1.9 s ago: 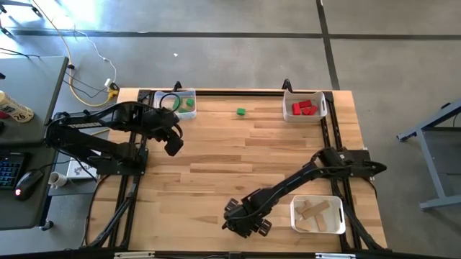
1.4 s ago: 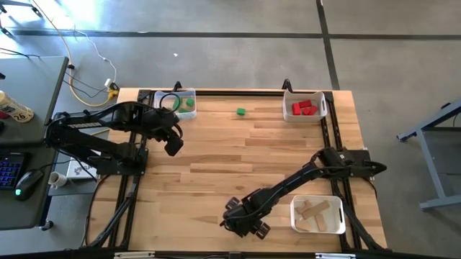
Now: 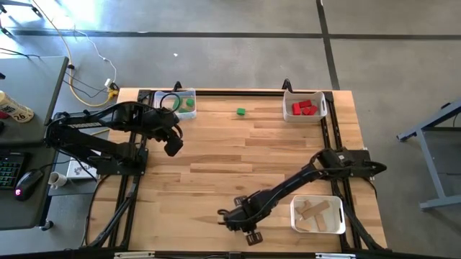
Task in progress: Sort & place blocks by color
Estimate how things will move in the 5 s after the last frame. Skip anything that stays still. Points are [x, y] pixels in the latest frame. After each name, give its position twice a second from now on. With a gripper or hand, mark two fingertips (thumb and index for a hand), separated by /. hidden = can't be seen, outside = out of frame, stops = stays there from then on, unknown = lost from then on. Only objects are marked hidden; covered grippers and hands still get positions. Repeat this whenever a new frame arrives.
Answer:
robot's left gripper: [177, 134]/[182, 141] [176, 131]/[182, 138] [177, 122]/[182, 130] [190, 112]/[195, 122] [197, 106]/[201, 117] [197, 104]/[201, 115] [197, 98]/[202, 108] [198, 99]/[204, 108] [194, 98]/[200, 108] [187, 88]/[193, 96] [184, 89]/[190, 97]
robot's right gripper: [244, 227]/[243, 226] [251, 224]/[251, 223] [260, 211]/[260, 209] [270, 186]/[270, 185] [281, 183]/[282, 182] [300, 200]/[301, 199] [313, 202]/[314, 201] [314, 204]/[318, 200] [301, 199]/[308, 193] [281, 176]/[287, 171] [260, 151]/[265, 146]

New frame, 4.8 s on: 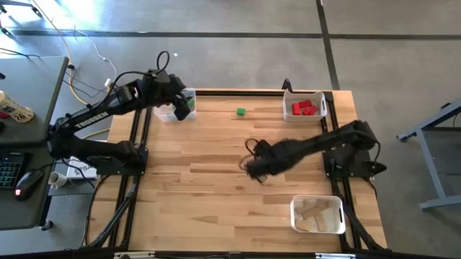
green cube: [241, 112] [241, 112] hidden [241, 112] [241, 112] hidden hidden [241, 112] [237, 107] [225, 91] [219, 89]
robot's left gripper: [186, 88]/[192, 96] [180, 86]/[186, 94] [174, 80]/[181, 87] [177, 83]/[184, 89] [178, 84]/[185, 90] [178, 84]/[185, 90] [178, 84]/[185, 90] [178, 84]/[185, 90] [180, 86]/[187, 91] [195, 85]/[200, 91] [203, 83]/[206, 90]
robot's right gripper: [267, 163]/[273, 157] [252, 134]/[256, 128] [238, 99]/[242, 93] [237, 80]/[241, 73] [234, 90]/[237, 82] [236, 110]/[239, 102] [239, 116]/[241, 109] [241, 115]/[242, 110] [238, 111]/[239, 108] [225, 96]/[226, 92] [218, 88]/[218, 85]

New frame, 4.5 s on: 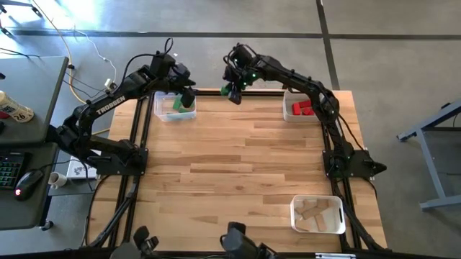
green cube: [225, 91] [219, 89] [214, 86] [212, 88] [212, 87] [211, 87] [210, 88] hidden [181, 109] [183, 109] hidden
robot's left gripper: [195, 85]/[200, 91] [203, 83]/[206, 90] [208, 81]/[211, 89] [210, 83]/[212, 90] [210, 84]/[212, 90] [212, 87]/[212, 90] [202, 88]/[204, 91] [182, 97]/[185, 99] [182, 101]/[186, 105] [183, 100]/[188, 104] [197, 92]/[202, 98]
robot's right gripper: [225, 96]/[226, 92] [218, 88]/[218, 85] [215, 92]/[214, 88] [214, 93]/[213, 89] [213, 94]/[212, 90] [213, 94]/[212, 90] [219, 90]/[220, 81] [221, 90]/[223, 81] [222, 91]/[224, 82] [223, 92]/[224, 83] [225, 101]/[226, 94]

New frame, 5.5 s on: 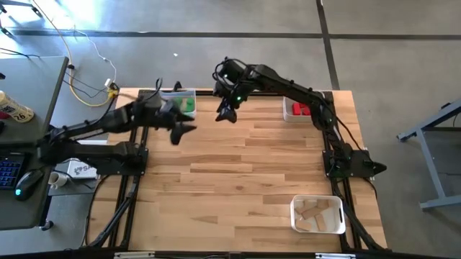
robot's left gripper: [195, 118]/[198, 125] [182, 133]/[182, 141] [176, 139]/[174, 146] [182, 142]/[181, 149] stops
robot's right gripper: [218, 120]/[219, 112] [209, 136]/[210, 128] [211, 126]/[212, 116] [242, 105]/[245, 93] [270, 95]/[276, 83] [287, 108]/[293, 99] [292, 128]/[295, 118] [287, 143]/[288, 134] [290, 148]/[290, 138] stops

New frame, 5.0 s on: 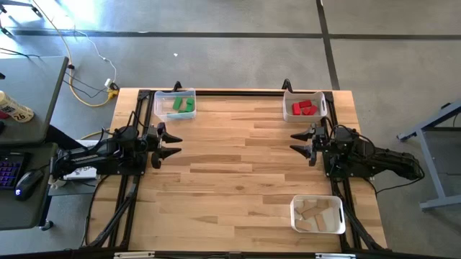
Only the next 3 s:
human hand: outside outside [1, 219]/[14, 213] [7, 203]/[23, 191] [11, 190]/[30, 174] stops

